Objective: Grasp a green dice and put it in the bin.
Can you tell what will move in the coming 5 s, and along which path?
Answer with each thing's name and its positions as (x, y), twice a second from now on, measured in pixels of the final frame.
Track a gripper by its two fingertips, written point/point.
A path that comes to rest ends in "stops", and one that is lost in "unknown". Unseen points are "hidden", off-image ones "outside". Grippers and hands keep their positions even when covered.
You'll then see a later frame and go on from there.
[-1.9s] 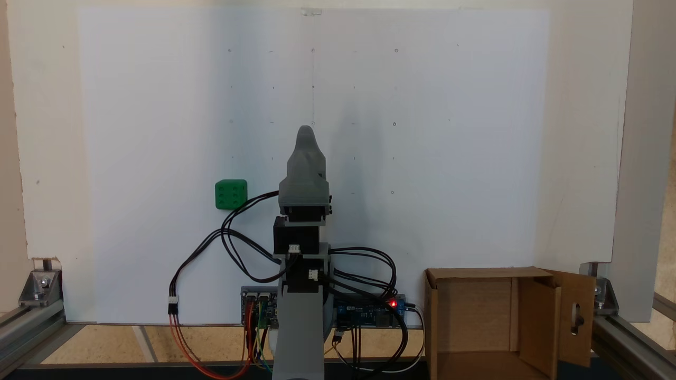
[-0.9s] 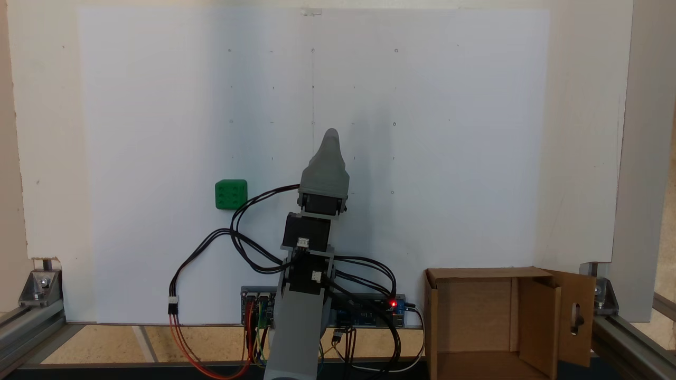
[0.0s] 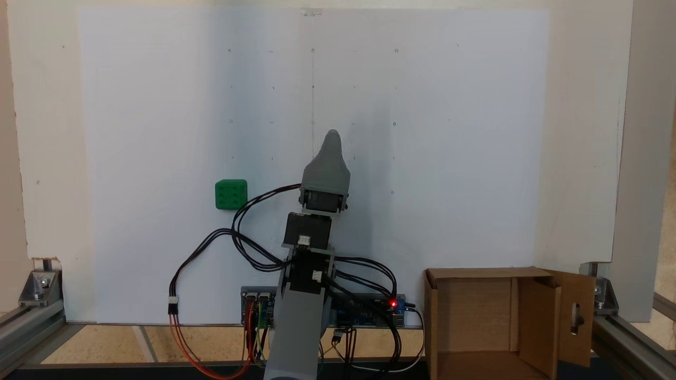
gripper: (330, 139)/(330, 135) (297, 98)/(294, 123) (270, 144)/(264, 183) (262, 154)/(255, 199) (228, 152)/(226, 198) (214, 162)/(216, 207) (225, 176)/(225, 219) (227, 177)/(226, 219) (221, 174)/(221, 215) stops

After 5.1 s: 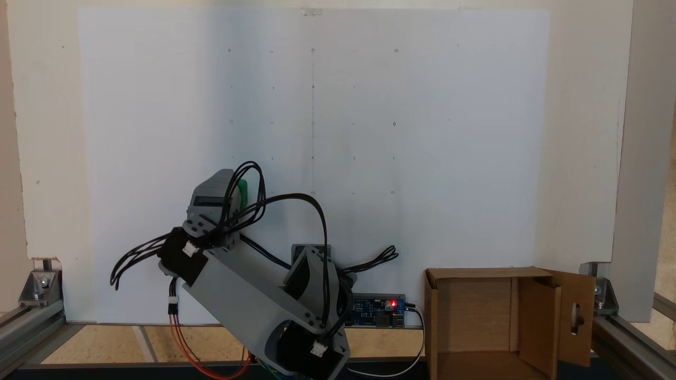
green dice: (231, 194) (231, 194) (231, 194) (231, 194) (231, 194) (231, 196) hidden hidden (512, 320) (508, 320) (502, 319)
gripper: (223, 172)/(223, 212) (220, 169)/(220, 208) (223, 167)/(223, 205) (226, 165)/(225, 203) (230, 167)/(228, 202) (231, 180)/(230, 201) (227, 166)/(222, 185) (308, 101)/(294, 118) (523, 233)/(497, 237) (542, 372)/(516, 368) (518, 338)/(479, 336)

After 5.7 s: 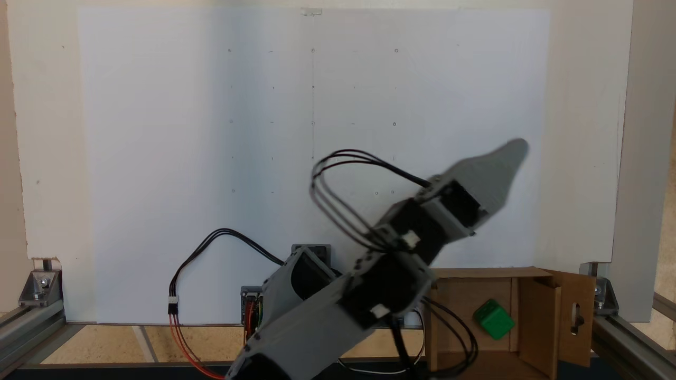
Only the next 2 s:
gripper: (539, 137)/(494, 157) (319, 91)/(320, 120) (313, 102)/(316, 120) (308, 124)/(313, 122) (306, 162)/(311, 144)

